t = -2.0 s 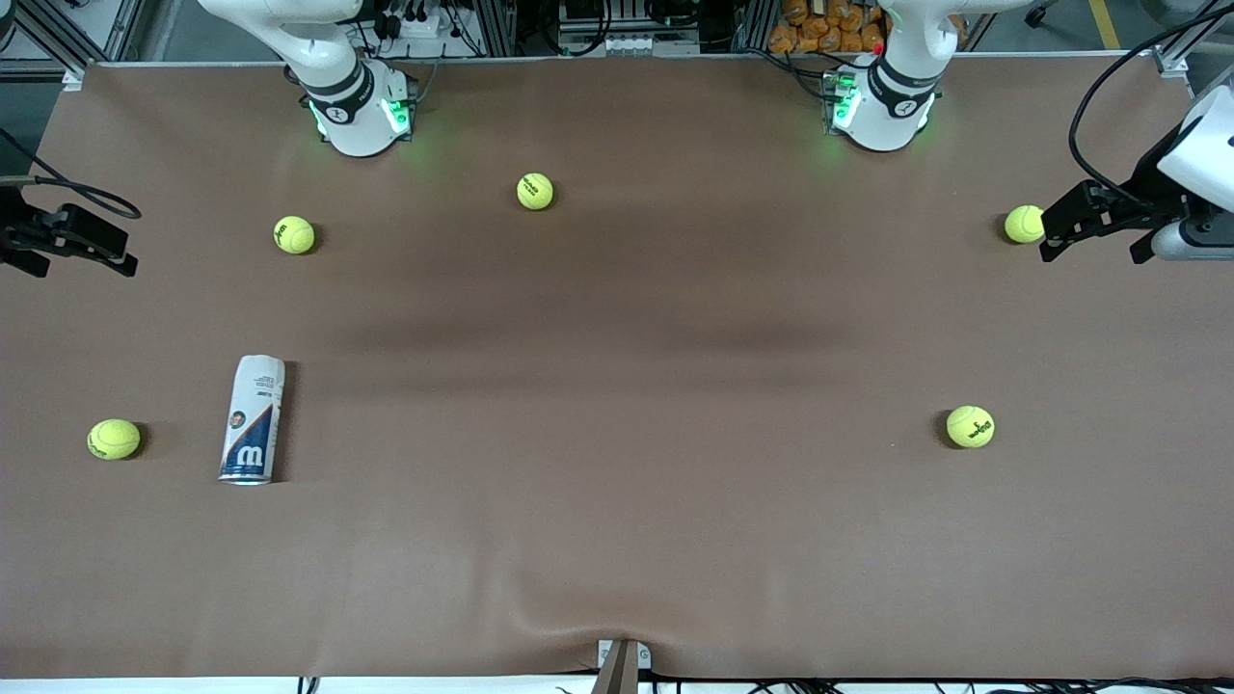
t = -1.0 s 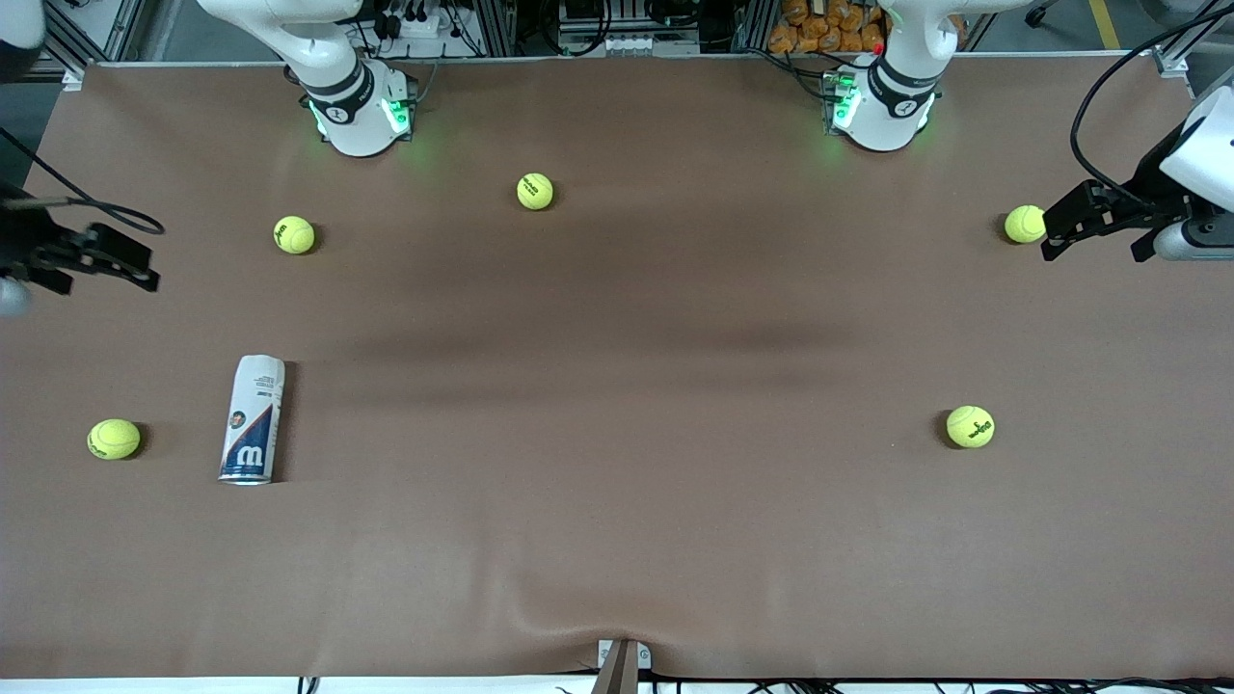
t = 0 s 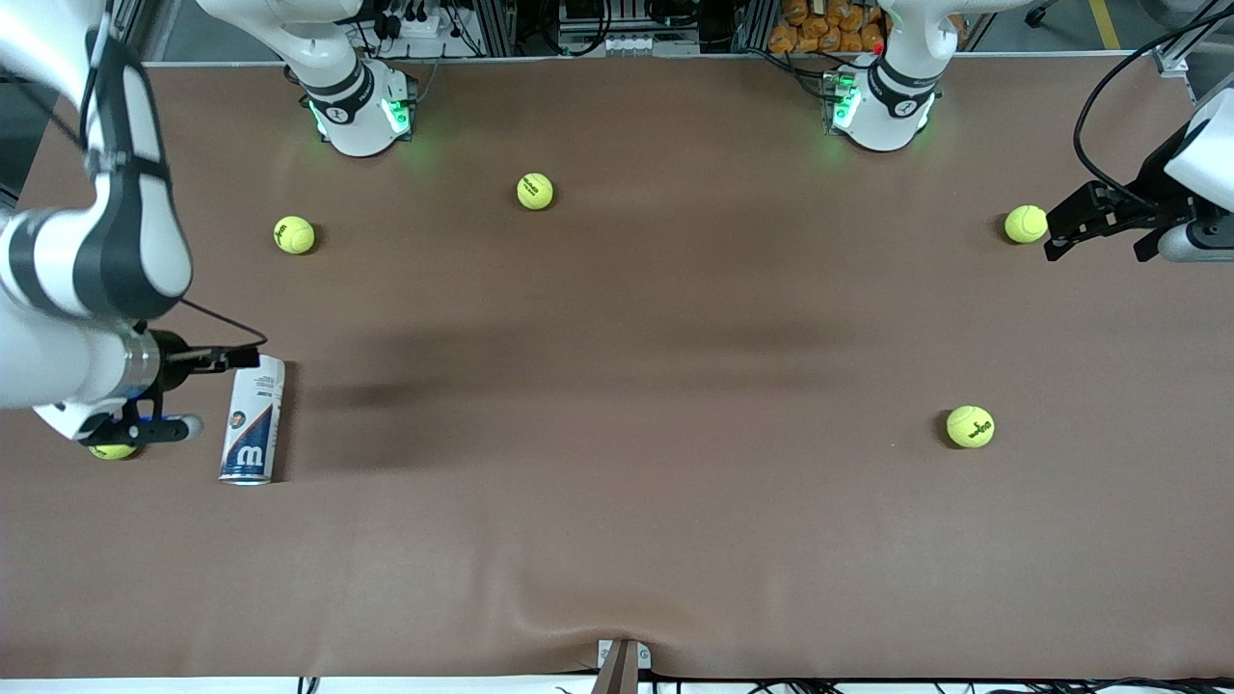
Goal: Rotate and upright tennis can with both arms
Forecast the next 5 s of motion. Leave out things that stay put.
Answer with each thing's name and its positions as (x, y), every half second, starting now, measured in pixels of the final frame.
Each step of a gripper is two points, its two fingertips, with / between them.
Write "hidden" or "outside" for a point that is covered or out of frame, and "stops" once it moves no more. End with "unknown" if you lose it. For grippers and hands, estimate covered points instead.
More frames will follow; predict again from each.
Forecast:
white and blue tennis ball can: (253, 418) (253, 418) (253, 418) (251, 419) (249, 420) (294, 435) (408, 444) (520, 422) (588, 389) (617, 380) (618, 386)
robot's right gripper: (193, 364)/(255, 360) (186, 408)/(242, 396) (208, 430)/(258, 412) (229, 430)/(275, 411) (232, 428)/(271, 410) (267, 452)/(284, 435) (406, 457)/(417, 433) (530, 437)/(534, 411) (608, 400)/(604, 376) (621, 397)/(618, 372) (621, 405)/(616, 362)

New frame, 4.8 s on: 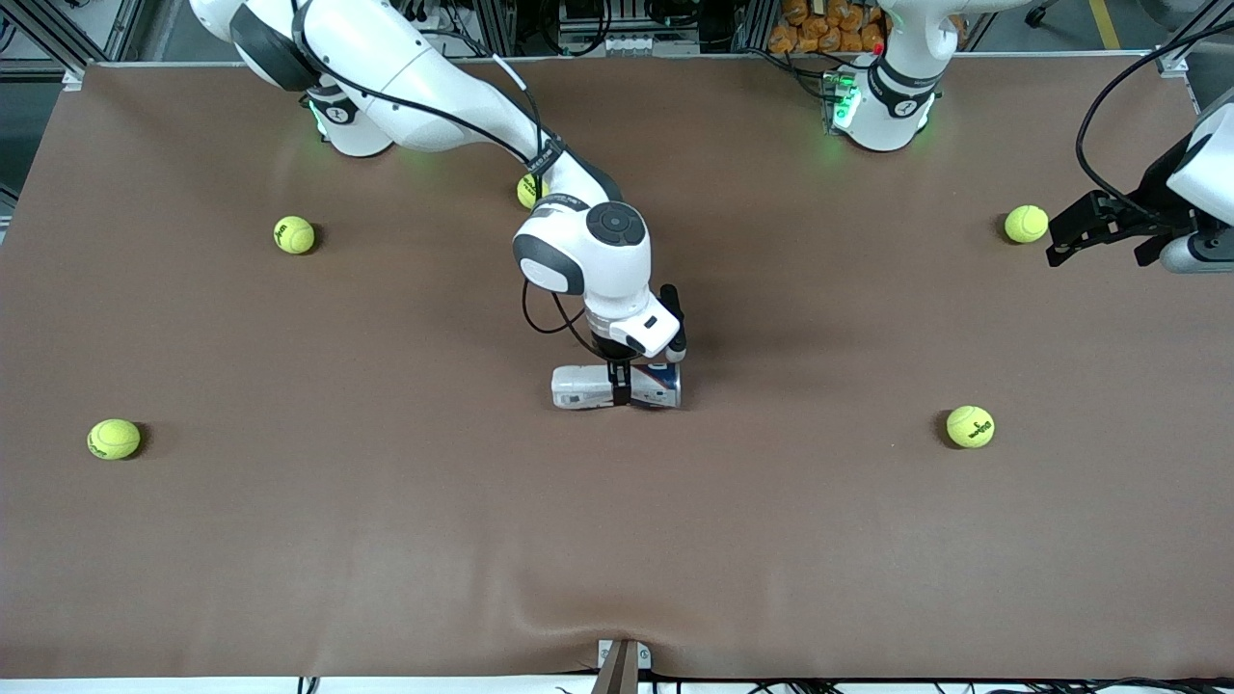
white and blue tennis ball can: (617, 386) (619, 387) (622, 384) (623, 369) (623, 350) stops
robot's left gripper: (1053, 260)/(1134, 259) (1049, 257)/(1130, 257) (1014, 260)/(1086, 264) (965, 297)/(1015, 311) (917, 325)/(951, 344) (875, 327)/(902, 345) (832, 331)/(854, 349) (786, 341)/(808, 357) (735, 352)/(756, 365) (710, 351)/(725, 363) (682, 349)/(699, 362)
robot's right gripper: (621, 401)/(617, 368) (620, 407)/(615, 363) (605, 408)/(616, 363) (536, 427)/(570, 381) (449, 442)/(499, 402) (379, 441)/(440, 412) (266, 411)/(334, 392) (153, 322)/(230, 313) (95, 291)/(171, 288) (48, 263)/(127, 263) (23, 224)/(104, 228)

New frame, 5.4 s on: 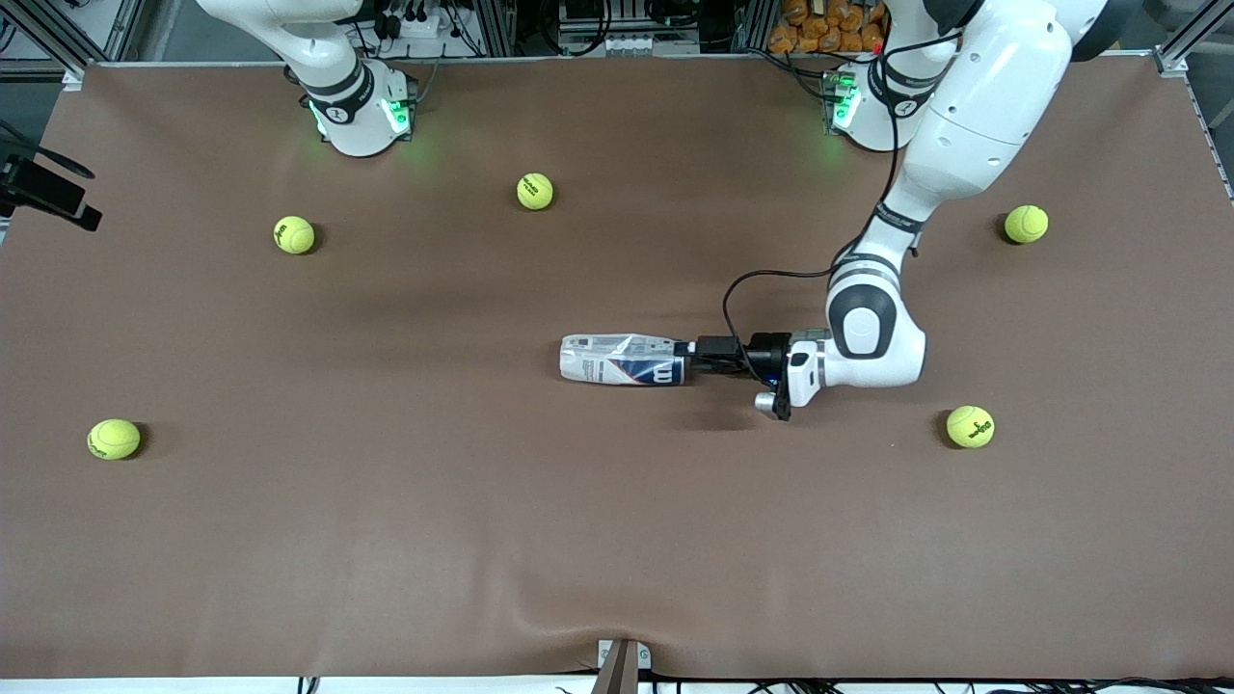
white and blue tennis ball can: (623, 359) (622, 362) (621, 366) (626, 367) (627, 360) (637, 334) (647, 315) (650, 315) (653, 318) stops
robot's left gripper: (675, 351)/(691, 362) (655, 353)/(669, 361) (660, 360)/(662, 361) (655, 360)/(656, 361) (643, 356)/(645, 357) (634, 311)/(636, 311) (631, 293)/(634, 293) (631, 296)/(633, 296) (632, 302)/(635, 302) stops

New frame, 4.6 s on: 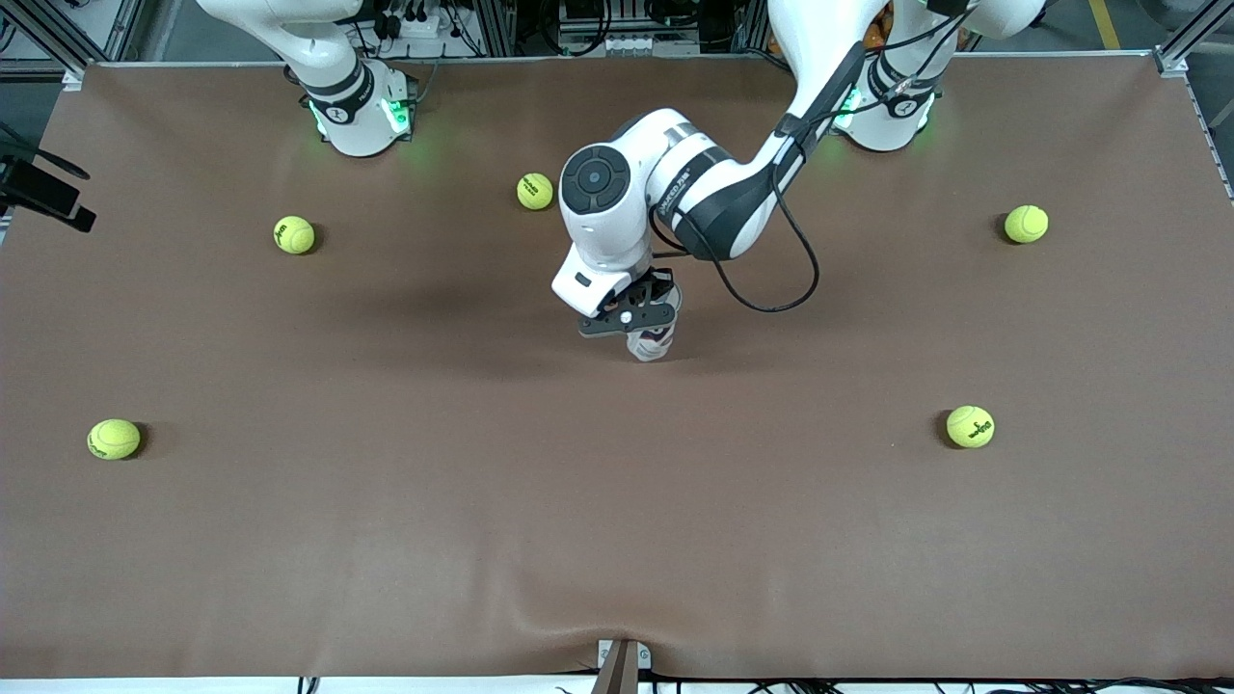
robot's left gripper: (630, 304)/(633, 303) (621, 306)/(632, 305) (610, 309)/(634, 306) (610, 304)/(639, 300) (604, 297)/(664, 289) (657, 329)/(722, 317) (765, 352)/(836, 340) (881, 364)/(958, 361) (1032, 349)/(1118, 355) (1055, 285)/(1141, 289) (1048, 256)/(1131, 259)

